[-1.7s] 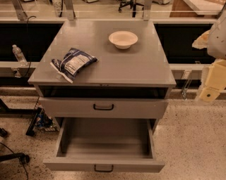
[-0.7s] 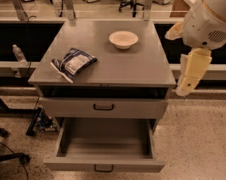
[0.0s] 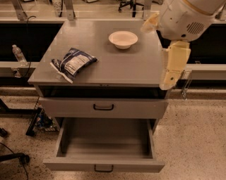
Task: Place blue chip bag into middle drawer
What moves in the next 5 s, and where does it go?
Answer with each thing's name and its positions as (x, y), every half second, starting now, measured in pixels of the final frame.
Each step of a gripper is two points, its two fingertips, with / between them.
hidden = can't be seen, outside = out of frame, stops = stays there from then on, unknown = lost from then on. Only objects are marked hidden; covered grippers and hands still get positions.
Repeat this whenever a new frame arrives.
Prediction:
robot gripper with yellow fingers: (141, 30)/(163, 88) (139, 30)/(161, 87) (122, 31)/(149, 82) (102, 33)/(133, 76) (87, 34)/(117, 73) (72, 36)/(100, 73) (66, 37)/(93, 74) (65, 38)/(92, 73) (65, 40)/(90, 73) (67, 46)/(85, 70) (72, 53)/(80, 66)

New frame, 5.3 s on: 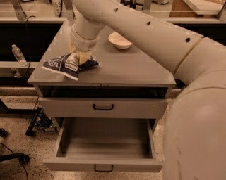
blue chip bag: (71, 64) (68, 63) (62, 74) (53, 88) (48, 106) (50, 120) (54, 126) (63, 134) (69, 139) (73, 141) (77, 143)
robot gripper with yellow fingers: (74, 55)/(79, 63) (72, 54)/(76, 62) (66, 63)/(71, 72) (56, 78)/(61, 86) (52, 95)/(57, 103) (54, 109)/(59, 117) (57, 115)/(62, 123) (65, 125)/(69, 132) (70, 131)/(74, 137) (75, 134)/(79, 140) (78, 136)/(82, 142)

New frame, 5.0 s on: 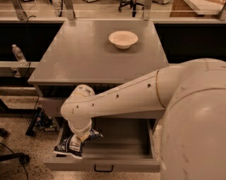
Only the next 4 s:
blue chip bag: (77, 143) (81, 142) (82, 142) (83, 142) (84, 142) (84, 142) (84, 142) (85, 147) (86, 147)
robot gripper with yellow fingers: (78, 136)/(82, 142) (81, 136)/(85, 142) (82, 136)/(85, 142) (83, 136)/(86, 141) (83, 135)/(87, 141) (84, 136)/(87, 141) (84, 136)/(88, 142) (80, 131)/(94, 147) (79, 122)/(101, 151)

